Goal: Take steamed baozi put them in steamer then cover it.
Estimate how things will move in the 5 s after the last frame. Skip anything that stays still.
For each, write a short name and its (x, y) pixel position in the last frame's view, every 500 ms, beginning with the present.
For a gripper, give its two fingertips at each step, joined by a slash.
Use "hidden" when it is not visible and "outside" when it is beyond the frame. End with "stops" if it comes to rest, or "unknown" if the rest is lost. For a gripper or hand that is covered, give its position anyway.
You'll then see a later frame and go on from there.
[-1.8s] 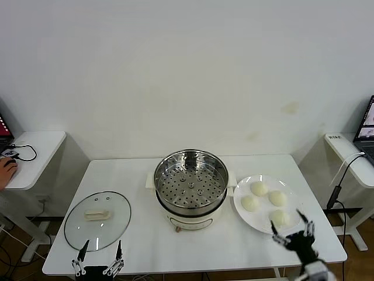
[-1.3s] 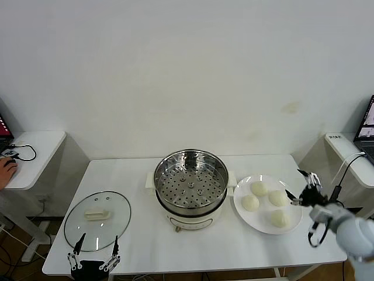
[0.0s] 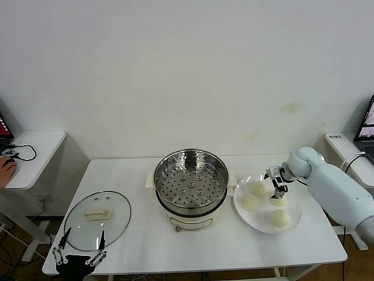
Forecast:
white baozi: (259, 188) (259, 188) (259, 188) (262, 178) (243, 150) (214, 149) (194, 164) (190, 167) stops
robot's left gripper: (73, 229)/(105, 232) (69, 229)/(101, 232) (69, 229)/(101, 231) (72, 229)/(103, 232) (79, 226)/(110, 230) (76, 222)/(107, 226) (74, 220)/(106, 224) (74, 220)/(106, 223) (75, 219)/(106, 222) (78, 215)/(110, 219) (77, 213)/(109, 218)
robot's right gripper: (265, 180)/(271, 198) (260, 179)/(265, 197) (258, 182)/(262, 196) (261, 171)/(264, 185) (245, 135)/(249, 151) (202, 144)/(210, 159) (187, 161)/(200, 172) (183, 163)/(196, 171) (182, 158)/(199, 169) (203, 138)/(216, 157) (253, 158)/(261, 180)

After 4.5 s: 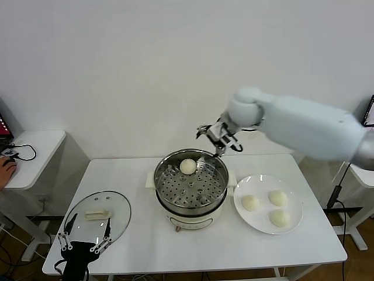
white baozi: (250, 203) (250, 203) (250, 203) (250, 203) (250, 203) (251, 202) (257, 188) (250, 158) (203, 160) (188, 169) (172, 178)
robot's left gripper: (78, 215)/(110, 219) (77, 213)/(109, 218) (71, 215)/(103, 219) (67, 216)/(99, 221) (66, 217)/(99, 221) (65, 217)/(98, 221) (65, 216)/(98, 220) (72, 213)/(104, 217) (71, 209)/(103, 214) (66, 208)/(99, 212) (66, 208)/(99, 212)
robot's right gripper: (203, 138)/(216, 157) (253, 158)/(261, 180) (265, 182)/(272, 203) (255, 191)/(260, 210) (246, 193)/(251, 212) (248, 197)/(251, 211) (256, 185)/(259, 198) (245, 151)/(248, 166) (200, 154)/(203, 170) (176, 169)/(177, 185) (170, 171)/(169, 186)

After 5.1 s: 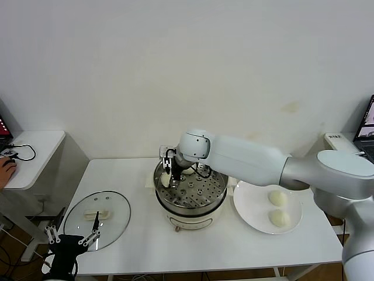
white baozi: (279, 218) (279, 218) (279, 218) (279, 218) (279, 218) (279, 218) (280, 214) (273, 193) (241, 156) (200, 177) (183, 196)
robot's left gripper: (66, 208)/(99, 212) (69, 207)/(102, 211) (76, 208)/(108, 213) (80, 210)/(111, 215) (75, 212)/(107, 217) (73, 213)/(105, 217) (73, 213)/(104, 217) (73, 211)/(105, 216) (75, 209)/(107, 214) (70, 209)/(103, 213) (64, 210)/(98, 213)
robot's right gripper: (170, 171)/(170, 188) (189, 158)/(192, 179) (248, 167)/(256, 189) (280, 193)/(289, 215) (284, 206)/(292, 228) (277, 209)/(283, 228) (278, 211)/(283, 226) (274, 184)/(278, 199) (236, 151)/(241, 167) (195, 172)/(204, 186) (178, 191)/(190, 202)

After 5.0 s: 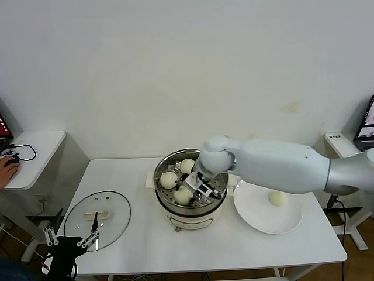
white baozi: (278, 198) (278, 198) (278, 198) (278, 198) (278, 198) (278, 198) (279, 198) (274, 189) (267, 174) (260, 159) (240, 164)
robot's left gripper: (64, 210)/(98, 213) (63, 209)/(97, 213) (64, 207)/(97, 211) (71, 205)/(104, 210) (72, 207)/(105, 212) (69, 208)/(101, 213) (68, 209)/(100, 214) (68, 209)/(101, 214) (67, 208)/(100, 214) (70, 206)/(103, 212) (71, 205)/(103, 210)
robot's right gripper: (178, 191)/(190, 202) (176, 186)/(193, 200) (200, 156)/(214, 175) (262, 158)/(269, 180) (291, 178)/(294, 199) (286, 186)/(288, 206) (281, 191)/(282, 209) (281, 192)/(282, 206) (286, 178)/(287, 192) (267, 151)/(268, 168) (223, 150)/(224, 168)

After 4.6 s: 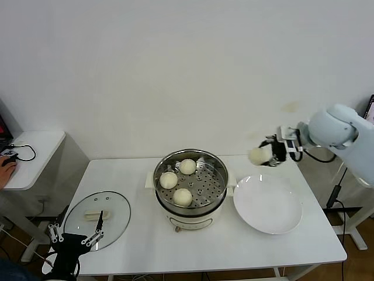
white baozi: (259, 156) (236, 166) (213, 176) (204, 180) stops
robot's left gripper: (70, 206)/(103, 212) (70, 205)/(103, 210) (68, 204)/(100, 209) (68, 204)/(100, 209) (68, 205)/(100, 209) (69, 204)/(101, 209) (71, 206)/(103, 210) (63, 200)/(91, 210) (81, 205)/(89, 221) (92, 207)/(94, 223) (92, 199)/(94, 214)
robot's right gripper: (260, 147)/(261, 164) (217, 154)/(218, 171) (206, 171)/(206, 187) (210, 173)/(210, 188) (210, 166)/(210, 187) (213, 151)/(209, 173) (228, 126)/(212, 146) (298, 142)/(272, 147) (342, 181)/(314, 178) (357, 199)/(326, 194) (359, 208)/(328, 202)

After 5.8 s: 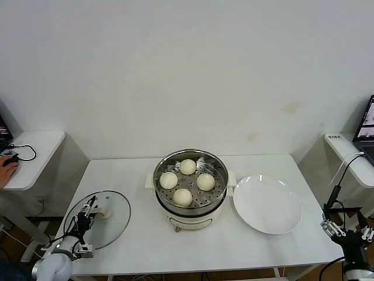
glass lid with cream handle: (97, 220) (91, 214) (84, 203) (100, 182) (141, 174) (170, 177) (186, 177) (191, 178) stops
robot's left gripper: (95, 197)/(97, 207) (91, 200)/(92, 202) (79, 184)/(79, 185) (88, 158)/(90, 160) (136, 152)/(137, 154) (168, 154)/(168, 156) (186, 156)/(186, 157) (190, 156)/(190, 158) (190, 158)/(190, 160) (189, 153)/(190, 167) (175, 155)/(183, 174)
robot's right gripper: (359, 210)/(328, 204) (355, 209)/(324, 203) (346, 205)/(316, 200) (332, 204)/(303, 201) (313, 204)/(286, 203) (297, 204)/(271, 204) (291, 206)/(265, 206) (289, 206)/(263, 207) (287, 206)/(261, 208) stops

